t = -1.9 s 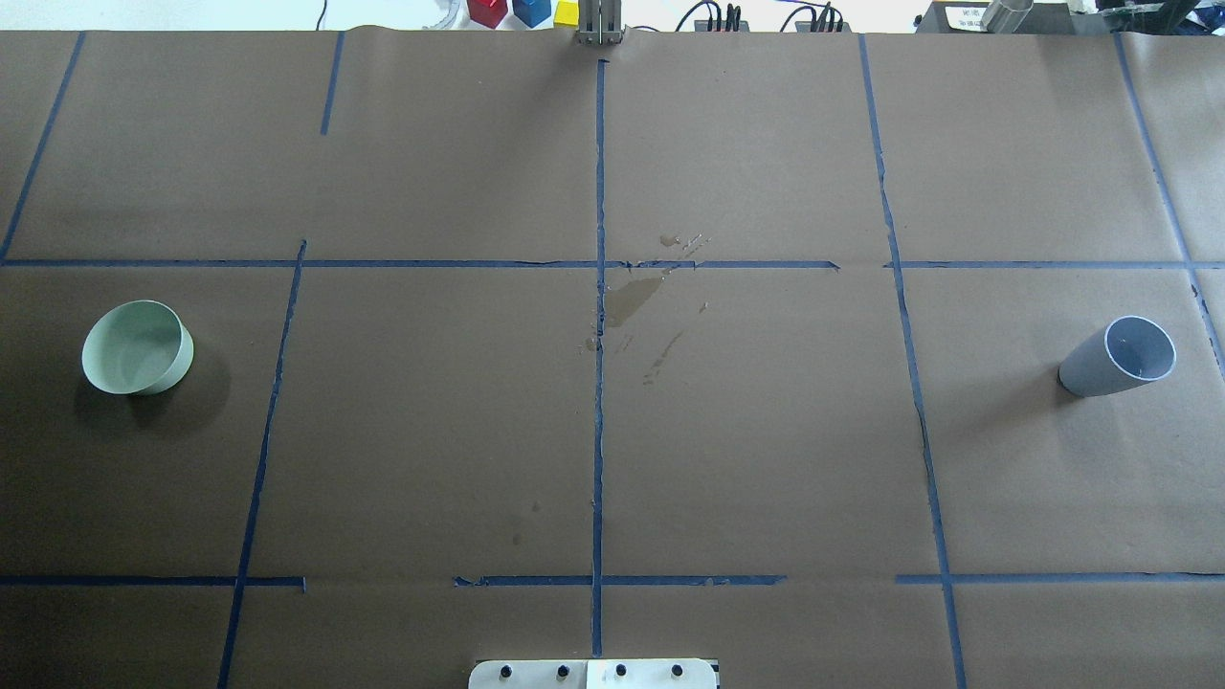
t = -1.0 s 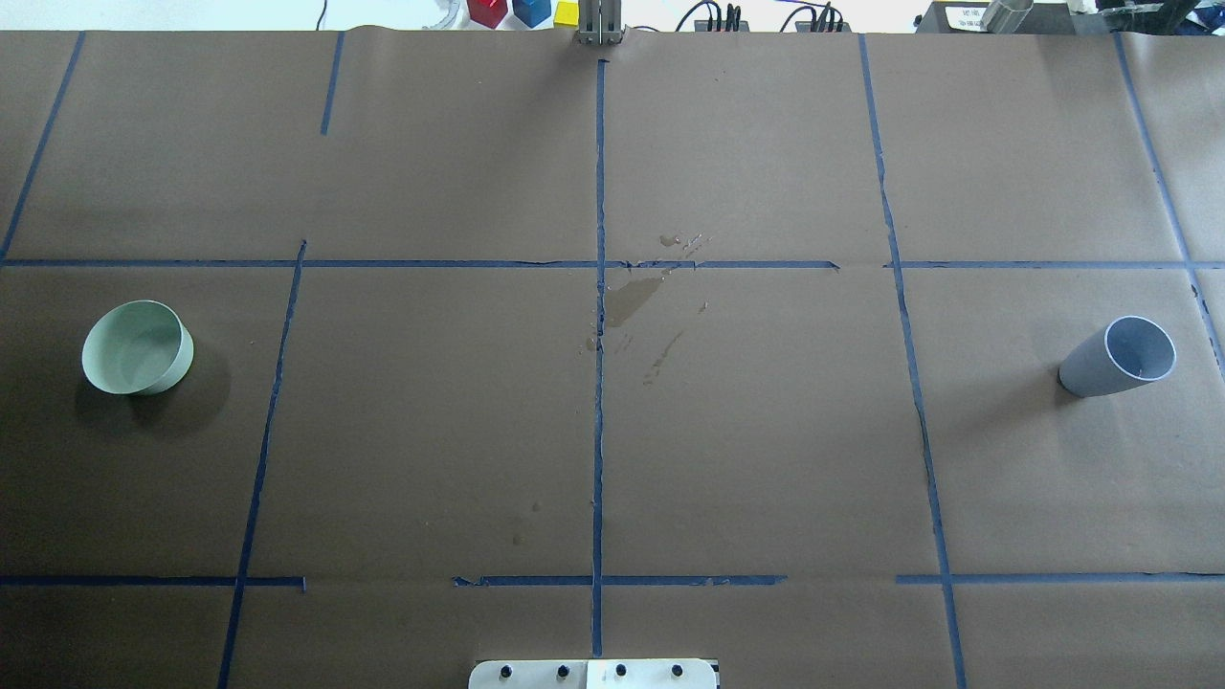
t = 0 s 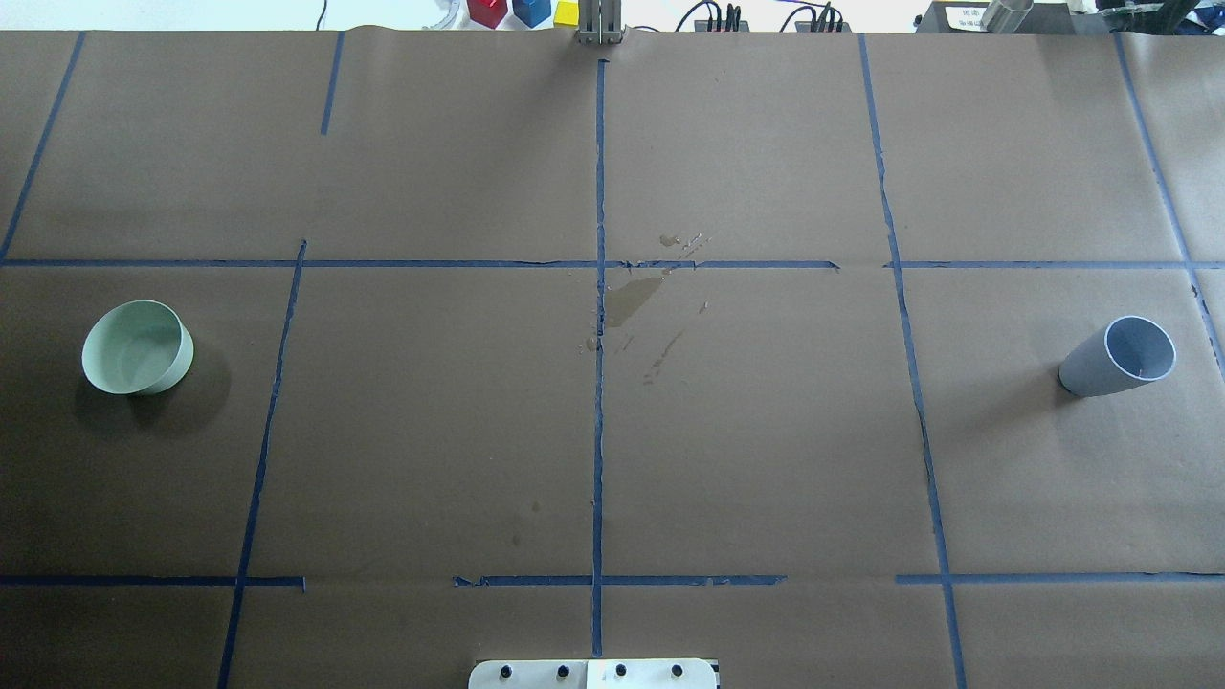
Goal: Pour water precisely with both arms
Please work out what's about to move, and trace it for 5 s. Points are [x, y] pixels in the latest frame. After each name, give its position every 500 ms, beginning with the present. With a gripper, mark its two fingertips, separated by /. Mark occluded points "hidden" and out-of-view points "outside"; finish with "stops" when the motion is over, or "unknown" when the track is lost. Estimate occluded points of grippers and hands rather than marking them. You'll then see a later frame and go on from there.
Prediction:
mint green bowl: [138, 348] [138, 348] [138, 348] [138, 348] [140, 347] [155, 335] [203, 307] [356, 299] [528, 318] [598, 328] [602, 330]
robot's left gripper: outside outside/[2, 327] outside/[69, 325] [48, 340]/[116, 334] [72, 348]/[127, 343] [113, 338]/[116, 338] [194, 299]/[196, 298] [386, 299]/[388, 298] [521, 337]/[523, 337] [558, 337]/[560, 337] [541, 341]/[569, 336]

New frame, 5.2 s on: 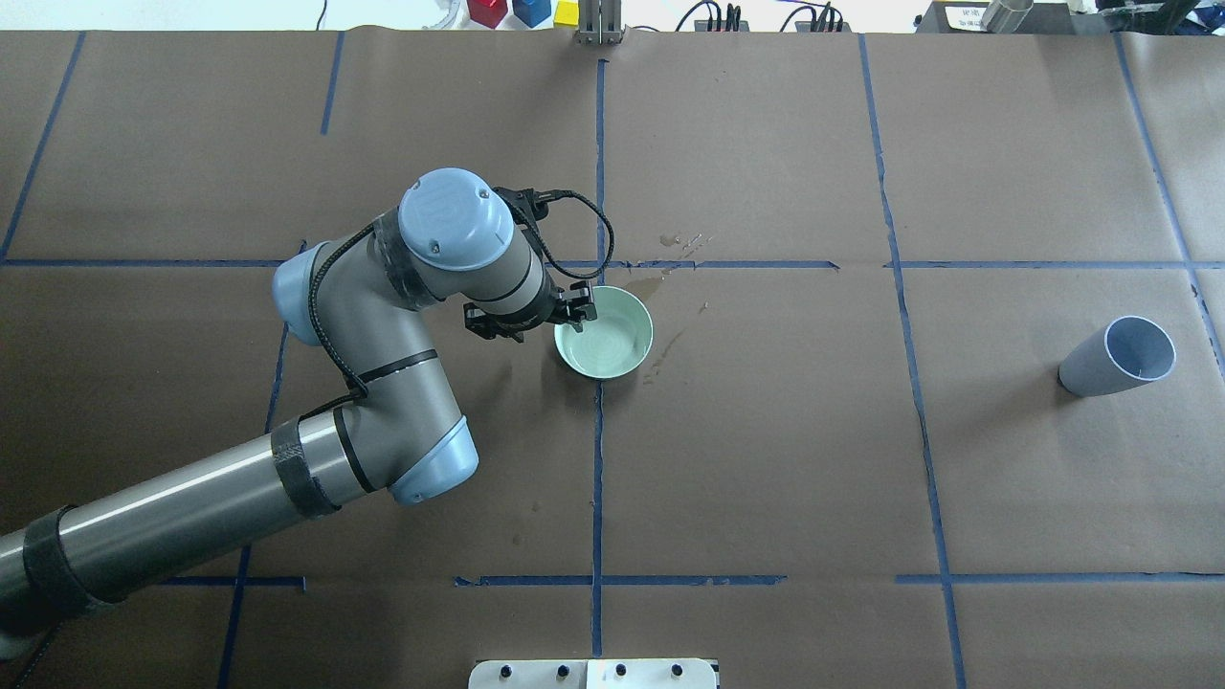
robot's left gripper: [523, 335]/[575, 326] [411, 298]/[485, 294] [170, 242]/[247, 258] outside outside outside stops
robot's right gripper: outside outside outside outside outside [1174, 314]/outside [1152, 343]/outside [1119, 367]/[1203, 372] [1117, 394]/[1201, 399] [1103, 406]/[1184, 412] [1074, 399]/[1152, 404]

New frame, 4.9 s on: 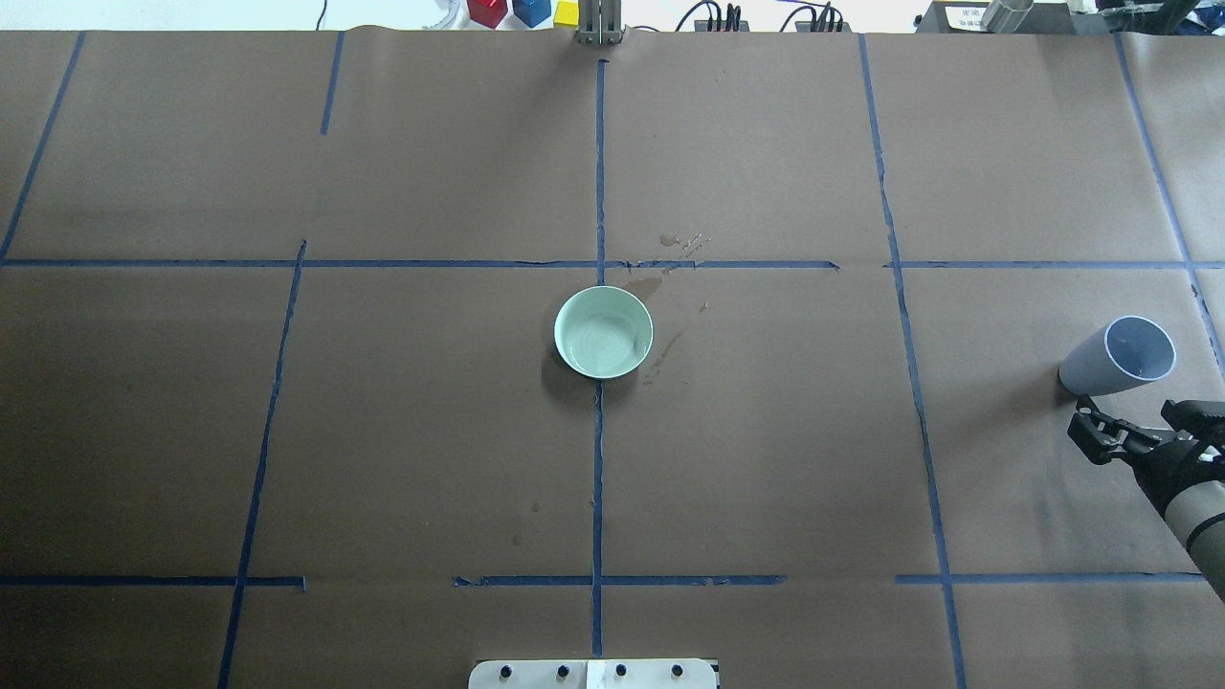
tall blue-grey cup: [1118, 358] [1118, 358] [1118, 358] [1118, 358] [1118, 358] [1122, 355] [1116, 345] [1113, 334] [1082, 317] [1005, 292] [879, 257]
robot's right gripper: [1082, 401]/[1161, 407] [1072, 393]/[1149, 398] [1065, 385]/[1141, 389] [1069, 380]/[1146, 384] [1058, 368]/[1136, 372] [1069, 351]/[1147, 357] [1070, 339]/[1141, 344] [1067, 329]/[1134, 333] [1046, 316]/[1117, 312] [976, 297]/[1046, 284] [859, 266]/[925, 241]

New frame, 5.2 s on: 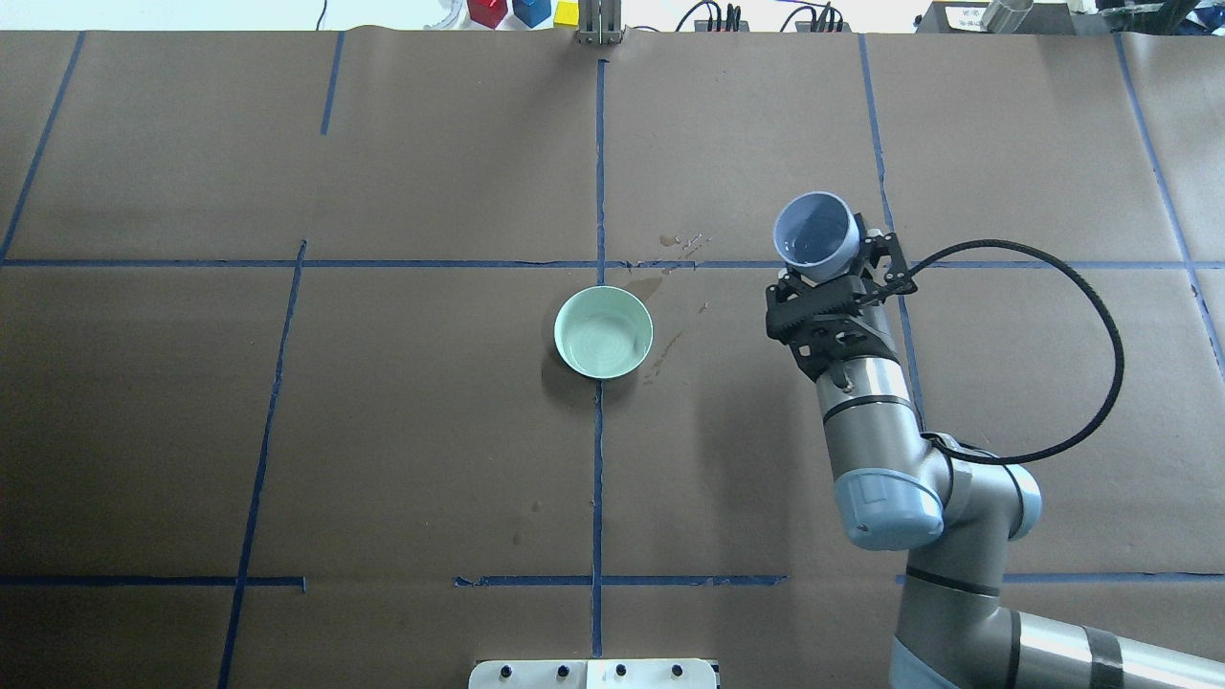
tall blue-grey cup: [819, 241] [735, 230] [725, 250] [718, 278] [707, 287] [697, 279] [695, 279] [680, 273] [664, 267] [708, 237] [812, 220]
robot's right gripper: [800, 250]/[863, 221] [718, 240]/[776, 211] [714, 260]/[765, 229] [706, 287]/[751, 256] [702, 291]/[736, 256] [690, 281]/[718, 245] [689, 281]/[717, 245] [675, 277]/[710, 242] [648, 274]/[700, 243] [674, 245]/[737, 220] [783, 231]/[852, 214]

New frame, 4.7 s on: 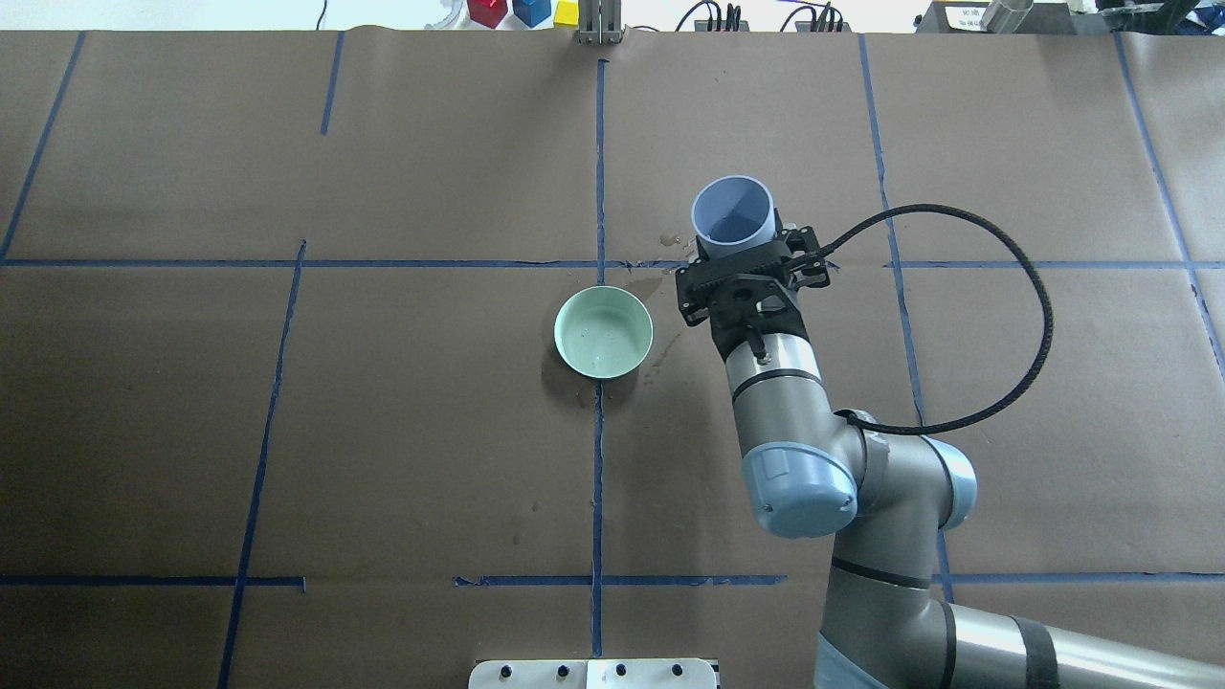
tall blue-grey cup: [735, 222] [858, 218] [973, 243] [1091, 292] [1132, 310] [1116, 332] [1101, 350] [1087, 353] [1078, 352] stops
robot's right gripper: [709, 237]/[776, 215] [835, 234]/[904, 219] [956, 265]/[1022, 255] [1038, 299]/[1101, 290] [1081, 308]/[1145, 302] [1064, 328]/[1126, 323] [1045, 347]/[1106, 341] [1044, 350]/[1104, 344] [1027, 346]/[1086, 341] stops

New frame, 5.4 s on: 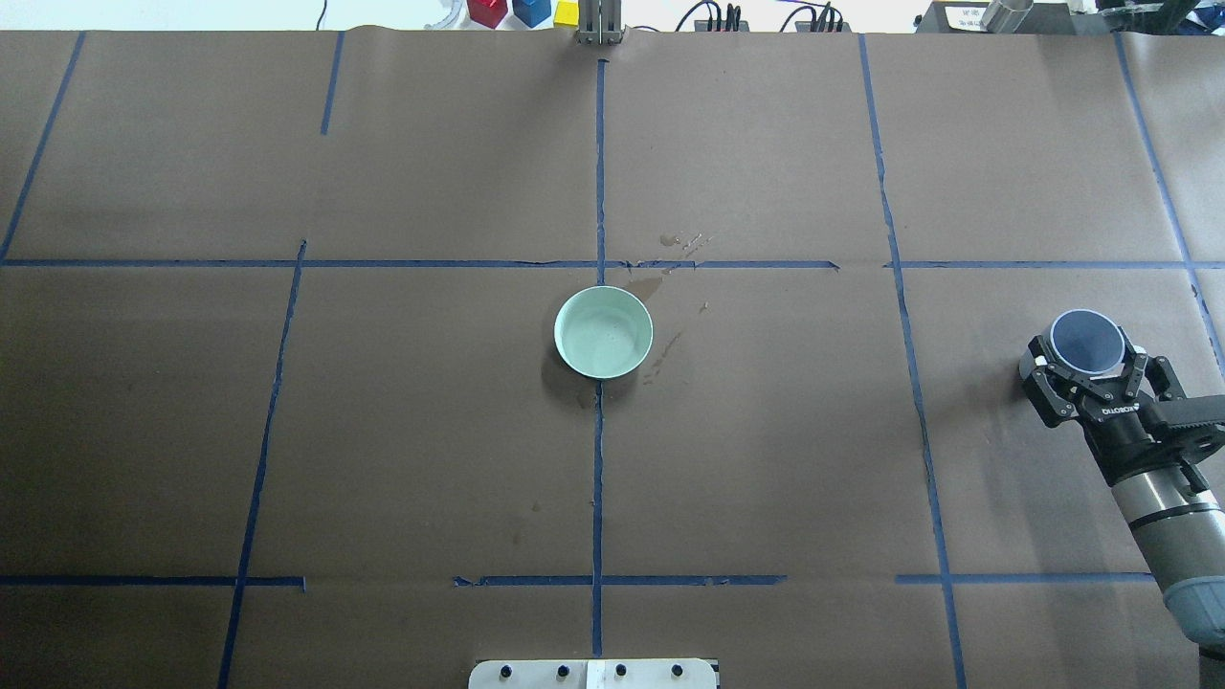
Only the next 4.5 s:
robot's left gripper: outside outside outside outside outside outside outside outside [114, 217]/[194, 228] [327, 287]/[408, 283]
robot's right gripper: [1031, 338]/[1103, 331] [1040, 336]/[1113, 328] [1057, 334]/[1131, 324] [1067, 305]/[1138, 294] [1098, 218]/[1169, 210] [1176, 182]/outside outside outside outside outside

